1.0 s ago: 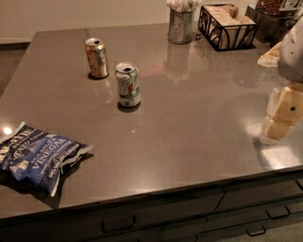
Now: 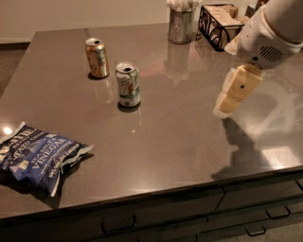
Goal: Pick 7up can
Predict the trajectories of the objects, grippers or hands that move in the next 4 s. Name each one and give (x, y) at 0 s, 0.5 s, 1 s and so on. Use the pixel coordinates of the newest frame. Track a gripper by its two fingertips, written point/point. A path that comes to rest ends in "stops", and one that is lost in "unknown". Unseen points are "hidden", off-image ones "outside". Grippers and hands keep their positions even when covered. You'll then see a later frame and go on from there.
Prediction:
white and green 7up can: (128, 85) (128, 85) (128, 85) (128, 85) (128, 85) (128, 84) (127, 80) (125, 67) (122, 56)
robot gripper: (219, 114)/(227, 48) (187, 106)/(201, 49) (154, 97)/(175, 49) (135, 94)/(160, 50) (121, 94)/(147, 53) (117, 88)/(133, 65) (115, 81)/(126, 64) (113, 67)/(125, 50) (110, 57)/(123, 38)

